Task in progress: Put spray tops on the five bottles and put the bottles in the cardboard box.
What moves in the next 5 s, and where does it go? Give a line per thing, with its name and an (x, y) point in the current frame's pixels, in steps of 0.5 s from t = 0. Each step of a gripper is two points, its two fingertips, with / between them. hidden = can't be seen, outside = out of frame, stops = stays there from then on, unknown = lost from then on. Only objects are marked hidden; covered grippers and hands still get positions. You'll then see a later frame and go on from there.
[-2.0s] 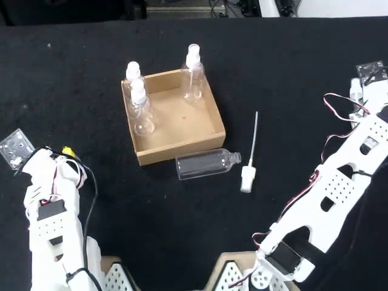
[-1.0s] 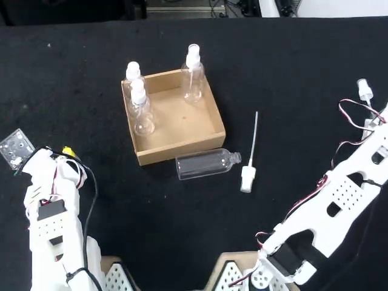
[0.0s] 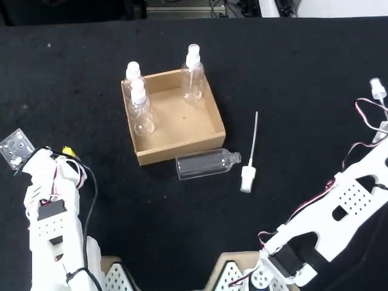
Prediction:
white spray top: (383, 104) (383, 104) (378, 104) (368, 103) (364, 102) stops
right gripper: (380, 132)/(387, 142) (381, 131)/(387, 141) outside outside outside outside outside outside (297, 104)/(323, 111) (299, 105)/(325, 113) (301, 110)/(330, 119)

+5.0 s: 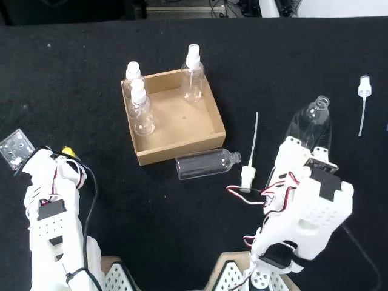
clear plastic bottle: (312, 122) (322, 126) (319, 127) (321, 128) (321, 121) stops
right gripper: (301, 110)/(330, 119) (314, 112)/(341, 121) (309, 115)/(337, 124) (304, 124)/(339, 136) (315, 121)/(366, 137) (347, 104)/(383, 116) (358, 110)/(386, 120) (355, 113)/(381, 122) (353, 114)/(378, 122) (358, 106)/(378, 114) (354, 100)/(371, 107)

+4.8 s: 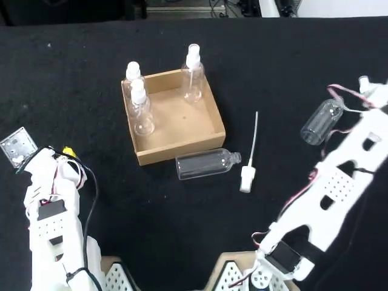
white spray top: (366, 102) (369, 106) (369, 107) hidden (370, 123) hidden (360, 161) (360, 161) hidden (360, 161) (360, 161)
clear plastic bottle: (321, 121) (321, 121) (320, 127) (318, 135) (315, 131) (315, 132) (315, 132) (315, 132) (315, 132) (314, 130) (318, 125)
right gripper: (361, 102)/(378, 109) (345, 101)/(362, 108) (342, 114)/(357, 119) (352, 124)/(366, 130) (359, 133)/(373, 140) (360, 138)/(374, 145) (355, 134)/(375, 144) (337, 113)/(364, 130) (316, 112)/(346, 133) (312, 116)/(334, 135) (314, 113)/(334, 128)

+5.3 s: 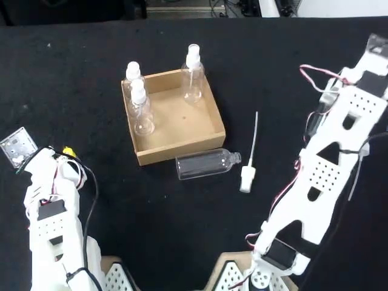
clear plastic bottle: (325, 121) (333, 115) (329, 121) (324, 127) (321, 133) (319, 139) (317, 145) (319, 151) stops
right gripper: (319, 107)/(341, 119) (328, 97)/(352, 107) (322, 105)/(348, 116) (317, 113)/(344, 124) (314, 119)/(341, 131) (312, 125)/(340, 137) (310, 130)/(342, 143) (310, 132)/(352, 149) (313, 133)/(360, 152) (324, 118)/(376, 138) (352, 99)/(385, 119)

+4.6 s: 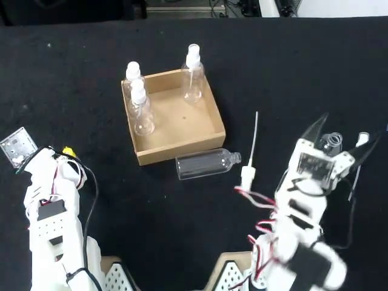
right gripper: (327, 113)/(381, 133) (359, 96)/(386, 115) (365, 114)/(387, 132) (361, 136)/(385, 150) (358, 140)/(376, 149) (356, 141)/(370, 147) (357, 141)/(370, 147) outside outside outside outside

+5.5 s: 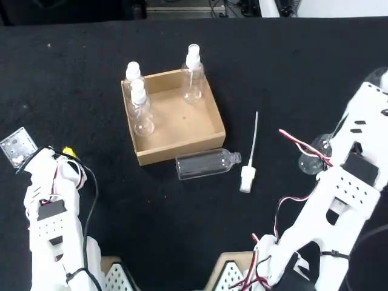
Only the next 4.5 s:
white spray top: (377, 95) (374, 104) (363, 116) (348, 132) (341, 139) (334, 138) (334, 137) (332, 141) (330, 146) (330, 147)
right gripper: (381, 69)/(387, 77) (383, 72)/(387, 84) (369, 89)/(385, 98) (353, 108)/(370, 117) (345, 115)/(363, 123) (337, 115)/(355, 123) (337, 114)/(355, 122) (337, 115)/(357, 124) (339, 117)/(365, 126) (332, 124)/(371, 141)

